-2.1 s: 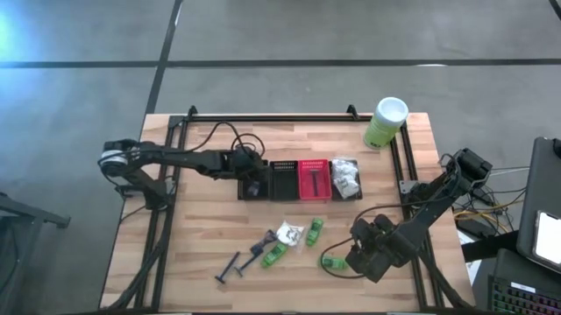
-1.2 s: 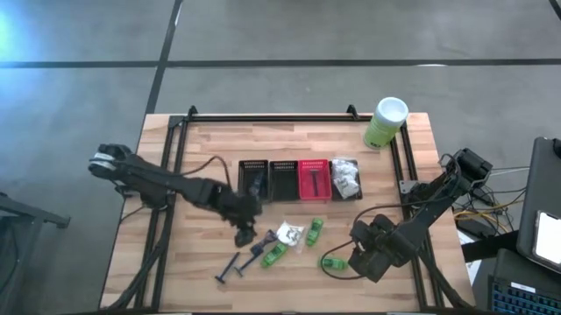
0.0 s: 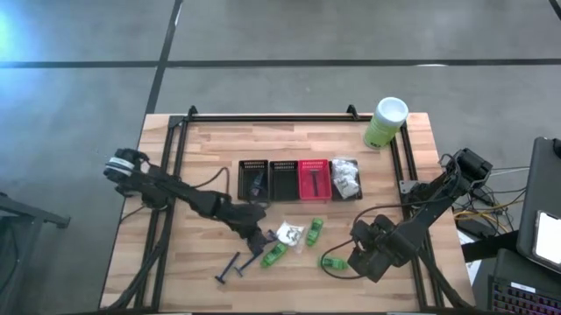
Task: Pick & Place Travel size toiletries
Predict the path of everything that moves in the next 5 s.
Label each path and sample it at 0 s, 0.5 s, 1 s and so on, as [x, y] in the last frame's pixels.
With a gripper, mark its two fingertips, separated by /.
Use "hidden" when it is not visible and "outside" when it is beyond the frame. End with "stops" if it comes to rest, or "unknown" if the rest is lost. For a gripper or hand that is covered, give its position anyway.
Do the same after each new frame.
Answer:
dark toothpaste tube: [264, 242] [263, 240] [261, 239] [260, 237] [260, 237] hidden hidden hidden hidden [250, 250] [235, 235]
robot's left gripper: [266, 242]/[266, 242] [274, 250]/[274, 250] [277, 246]/[277, 246] [254, 227]/[257, 232] [251, 232]/[258, 245] [249, 226]/[257, 241] [247, 238]/[255, 253] [247, 235]/[255, 250] [248, 237]/[254, 248] [247, 231]/[249, 238] [242, 207]/[240, 214]
robot's right gripper: [354, 248]/[362, 237] [356, 248]/[363, 239] [356, 249]/[363, 239] [356, 249]/[364, 237] [355, 249]/[364, 236] [356, 248]/[364, 237] [356, 248]/[364, 236] [356, 248]/[364, 235] [356, 249]/[364, 235] [356, 247]/[363, 236] [340, 243]/[347, 232]

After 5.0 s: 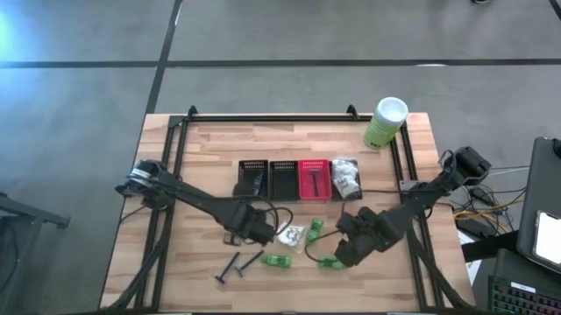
dark toothpaste tube: [235, 235] hidden hidden hidden hidden hidden hidden hidden hidden hidden [248, 181]
robot's left gripper: [242, 207]/[240, 214] [239, 187]/[236, 194] [253, 176]/[248, 181] [252, 171]/[247, 175] [247, 166]/[240, 170] [248, 170]/[241, 172] [251, 170]/[244, 174] [253, 167]/[243, 174] [258, 168]/[248, 174] [240, 194]/[234, 207] [221, 225]/[225, 239]
robot's right gripper: [340, 243]/[347, 232] [330, 230]/[337, 219] [295, 209]/[300, 203] [288, 198]/[292, 192] [289, 202]/[294, 196] [291, 204]/[296, 199] [291, 204]/[296, 198] [291, 204]/[296, 199] [291, 205]/[296, 199] [293, 208]/[299, 200] [295, 209]/[301, 200]

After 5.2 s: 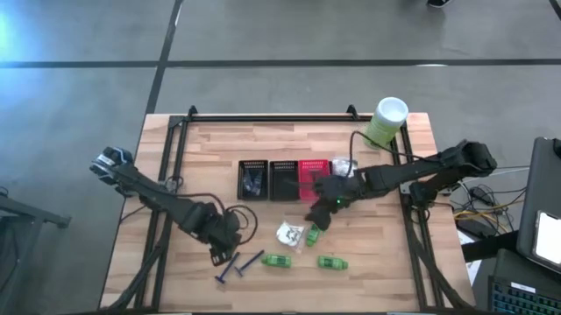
blue disposable razor: [228, 268] [228, 268] [228, 268] hidden hidden hidden [240, 242] [249, 235] [264, 224] stops
robot's left gripper: [220, 233]/[225, 247] [223, 254]/[229, 265] [219, 256]/[226, 267] [224, 265]/[231, 276] [223, 265]/[231, 276] [225, 261]/[228, 266] [231, 253]/[232, 254] [251, 236]/[251, 238] [265, 226]/[265, 228] [269, 223]/[269, 225] [269, 223]/[269, 225]
robot's right gripper: [304, 218]/[310, 209] [326, 227]/[333, 216] [329, 228]/[338, 216] [330, 229]/[340, 215] [330, 230]/[340, 217] [331, 230]/[339, 219] [329, 229]/[335, 219] [305, 217]/[306, 206] [289, 219]/[289, 208] [280, 222]/[280, 208] [270, 223]/[271, 213]

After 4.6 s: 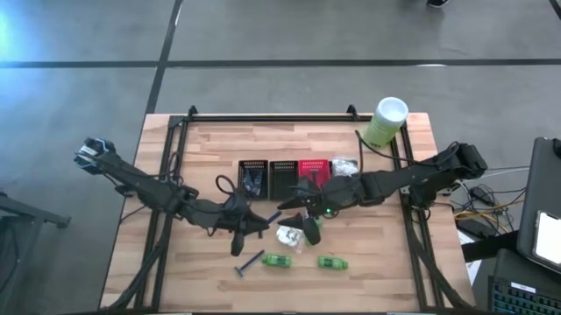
blue disposable razor: [268, 222] [268, 222] [268, 222] [270, 219] [278, 205] hidden hidden hidden hidden [313, 179] [313, 179]
robot's left gripper: [269, 222]/[269, 224] [269, 223]/[269, 225] [269, 223]/[269, 225] [269, 220]/[270, 223] [265, 207]/[267, 217] [252, 204]/[257, 214] [248, 197]/[254, 207] stops
robot's right gripper: [279, 222]/[278, 209] [271, 223]/[271, 214] [272, 220]/[272, 216] [271, 218]/[271, 217] [276, 205]/[276, 204] [295, 177]/[296, 176] [312, 159]/[314, 158] [315, 160]/[317, 159] [319, 165]/[321, 165] [313, 174]/[322, 171] [311, 188]/[323, 183]

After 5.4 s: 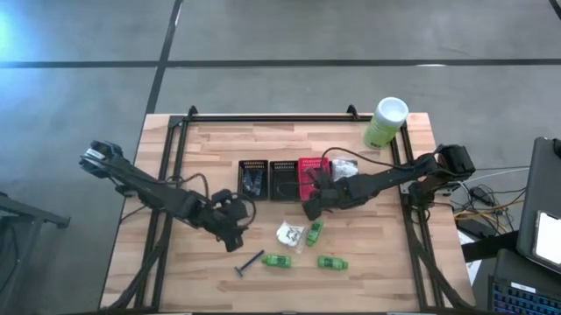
blue disposable razor: [314, 179] [316, 189] [316, 190] [316, 190] [316, 190] [316, 190] [316, 190] [315, 184] [314, 180] [314, 180] hidden
blue disposable razor: [249, 263] [249, 263] [249, 263] [249, 262] [250, 260] [250, 241] [251, 224] [251, 219] [260, 212] [275, 198] [284, 185]
red plastic basket: [315, 179] [317, 190] [317, 190] [317, 190] [316, 190] [316, 190] [316, 190] [315, 184] stops
robot's left gripper: [245, 217]/[249, 228] [245, 253]/[247, 264] [248, 258]/[251, 269] [247, 258]/[249, 267] [248, 257]/[248, 258] [247, 242]/[247, 243] [250, 221]/[250, 223] [249, 218]/[249, 220] [251, 218]/[251, 220] [274, 200]/[275, 202] [282, 179]/[282, 180]
robot's right gripper: [310, 202]/[323, 194] [320, 217]/[331, 207] [314, 212]/[324, 200] [307, 206]/[316, 193] [318, 208]/[325, 198] [340, 217]/[345, 212] [332, 217]/[332, 217] [320, 206]/[320, 206] [306, 209]/[306, 209] [291, 201]/[295, 195] [284, 180]/[292, 173]

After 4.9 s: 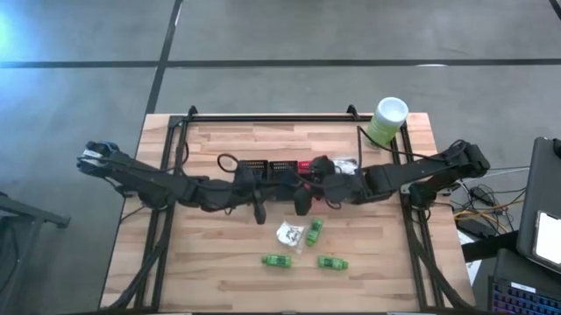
blue disposable razor: [283, 186] [287, 180] [287, 177] [290, 175] hidden hidden hidden hidden [309, 186] stops
robot's left gripper: [280, 182]/[281, 183] [282, 177]/[283, 178] [284, 173]/[284, 175] [283, 171]/[285, 175] [272, 186]/[276, 196] [260, 191]/[264, 200] [256, 189]/[261, 198] [256, 189]/[261, 198] [256, 189]/[262, 198] [256, 198]/[260, 207] [256, 198]/[260, 207]
robot's right gripper: [285, 184]/[294, 176] [284, 173]/[291, 168] [286, 168]/[288, 166] [286, 165]/[287, 164] [303, 167]/[303, 165] [310, 181]/[309, 180] [309, 187]/[308, 186] [316, 186]/[314, 185] [317, 182]/[310, 178] [320, 196]/[316, 183] [316, 197]/[316, 184]

